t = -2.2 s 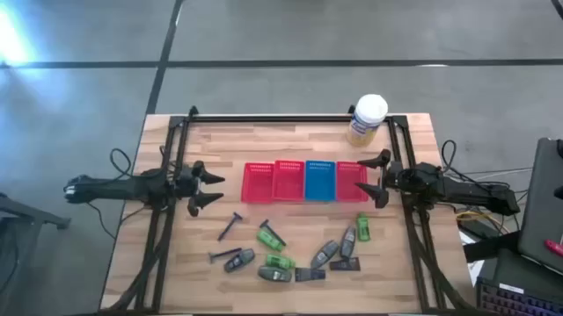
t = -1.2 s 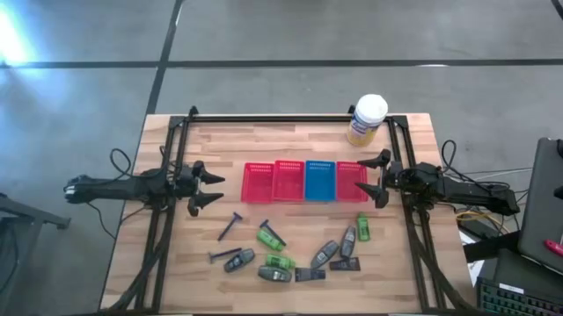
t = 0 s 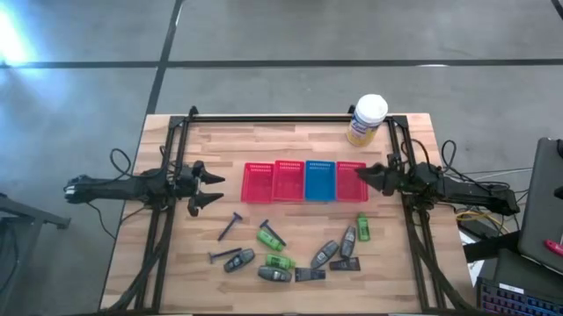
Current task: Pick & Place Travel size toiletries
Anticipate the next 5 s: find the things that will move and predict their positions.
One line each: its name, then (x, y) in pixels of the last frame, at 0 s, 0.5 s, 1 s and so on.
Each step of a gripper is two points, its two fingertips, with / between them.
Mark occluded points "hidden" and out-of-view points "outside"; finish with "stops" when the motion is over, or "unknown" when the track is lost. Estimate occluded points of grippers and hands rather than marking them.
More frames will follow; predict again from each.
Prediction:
green bottle: (362, 227) (362, 227) (362, 227) (362, 227) (362, 227) (363, 228) (363, 227) (354, 215) (354, 190) (352, 181) (349, 183)
robot's right gripper: (357, 175)/(353, 171) (359, 166)/(354, 167) (352, 179)/(350, 188) (353, 214)/(371, 216) (355, 229)/(376, 228) (356, 228)/(372, 227) (359, 230)/(366, 229) (346, 207)/(352, 207) (348, 178)/(355, 178) (345, 179)/(359, 178) (320, 195)/(334, 192)

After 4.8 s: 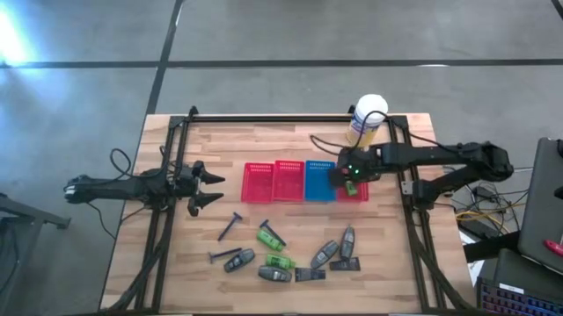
robot's left gripper: (226, 183)/(225, 196) (226, 183)/(225, 196) (224, 178)/(219, 184) (219, 160)/(217, 162) (235, 173)/(236, 178) (260, 194)/(259, 210) (262, 226)/(256, 238) (264, 233)/(257, 244) (264, 238)/(256, 249) (266, 239)/(262, 252) (264, 231)/(264, 244)
robot's right gripper: (329, 184)/(345, 181) (318, 204)/(331, 200) (318, 203)/(330, 201) (312, 205)/(325, 200) (313, 210)/(326, 202) (328, 194)/(341, 187) (334, 199)/(346, 193) stops

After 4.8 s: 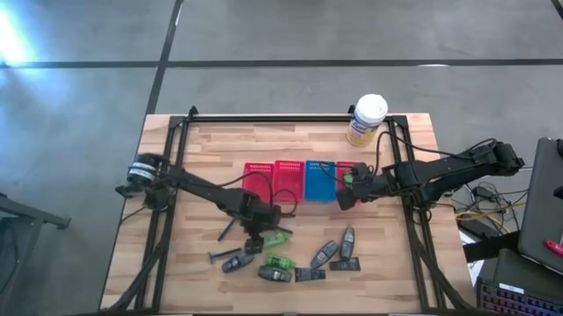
green bottle: (274, 241) (275, 240) (276, 239) (277, 239) (281, 222) (285, 206) (294, 199) (301, 197) (302, 196) (318, 189) (343, 186)
robot's left gripper: (262, 233)/(262, 245) (271, 229)/(269, 245) (273, 228)/(273, 244) (272, 232)/(271, 245) (271, 237)/(269, 245) (276, 205)/(276, 213) (292, 191)/(292, 199) (296, 191)/(296, 199) (298, 191)/(298, 199) (287, 190)/(286, 203) (275, 188)/(275, 202)
robot's right gripper: (337, 198)/(348, 194) (337, 198)/(348, 194) (338, 199)/(349, 194) (339, 199)/(349, 194) (330, 201)/(340, 197) (318, 200)/(326, 198) (302, 195)/(311, 194) (301, 197)/(309, 197) (302, 197)/(306, 197) (315, 192)/(319, 191) (353, 188)/(357, 188)

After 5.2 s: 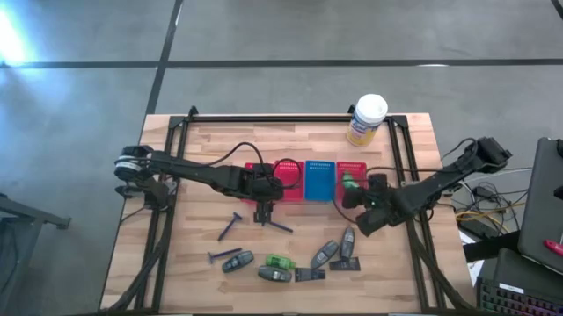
blue razor: (230, 226) (230, 226) (230, 226) (230, 226) (230, 226) hidden (230, 226) (230, 226) (241, 212) (252, 198) (261, 186)
robot's left gripper: (275, 188)/(275, 201) (275, 188)/(275, 201) (274, 201)/(271, 214) (264, 232)/(257, 244) (238, 222)/(241, 234) (222, 223)/(228, 233) (228, 217)/(234, 227) (230, 219)/(234, 225) (252, 201)/(253, 201) (256, 179)/(262, 181) (231, 226)/(231, 237)
robot's right gripper: (352, 188)/(356, 188) (351, 185)/(360, 185) (345, 190)/(361, 187) (348, 205)/(365, 200) (349, 210)/(365, 205) (347, 206)/(364, 202) stops

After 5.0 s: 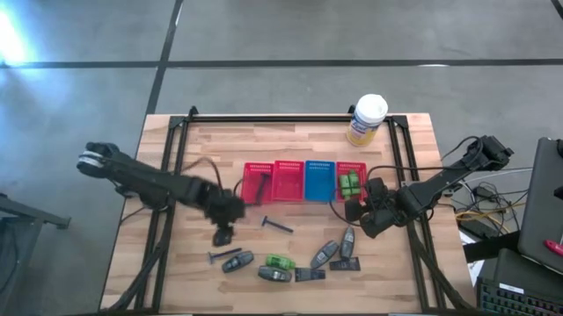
blue razor: (224, 255) hidden hidden hidden hidden (255, 185) hidden hidden hidden hidden hidden
robot's left gripper: (234, 224)/(234, 235) (222, 241)/(223, 253) (224, 249)/(226, 261) (227, 249)/(227, 252) (245, 211)/(246, 212) (260, 181)/(260, 181) (262, 182)/(267, 185) (273, 211)/(273, 218) (269, 210)/(269, 217) (258, 204)/(258, 211) (254, 199)/(253, 207)
robot's right gripper: (348, 203)/(363, 200) (347, 205)/(364, 200) (347, 206)/(363, 201) (348, 206)/(362, 201) (349, 205)/(363, 201) (348, 205)/(364, 201) (347, 205)/(364, 201) (348, 212)/(364, 207) (341, 239)/(356, 238) (337, 246)/(356, 248) (337, 237)/(347, 239)

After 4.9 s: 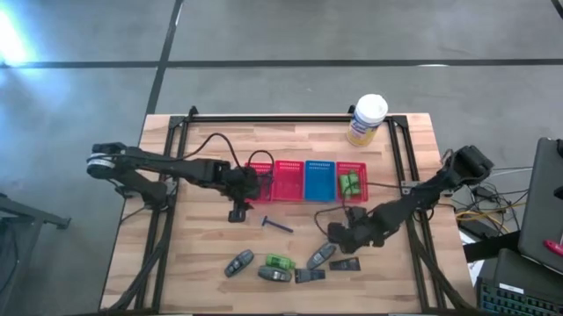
blue razor: (276, 226) (276, 226) (276, 226) (276, 226) (276, 225) (275, 225) hidden hidden hidden (255, 187) (255, 187)
grey bottle: hidden (327, 190) (322, 188) (316, 186) (311, 184) stops
robot's left gripper: (255, 199)/(254, 207) (249, 199)/(248, 207) (258, 200)/(256, 208) (270, 221)/(266, 229) (276, 220)/(273, 228) (276, 216)/(276, 217) (257, 176)/(258, 176) (255, 177)/(261, 178) (267, 203)/(267, 211) (262, 213)/(262, 221) (256, 220)/(256, 228)
robot's right gripper: (338, 241)/(349, 242) (324, 190)/(333, 191) (315, 183)/(331, 183) (320, 191)/(338, 190) (324, 198)/(342, 196) (325, 196)/(343, 193) (334, 191)/(353, 188) (333, 206)/(351, 199) (334, 243)/(340, 224) (340, 265)/(337, 242) (333, 266)/(322, 245)

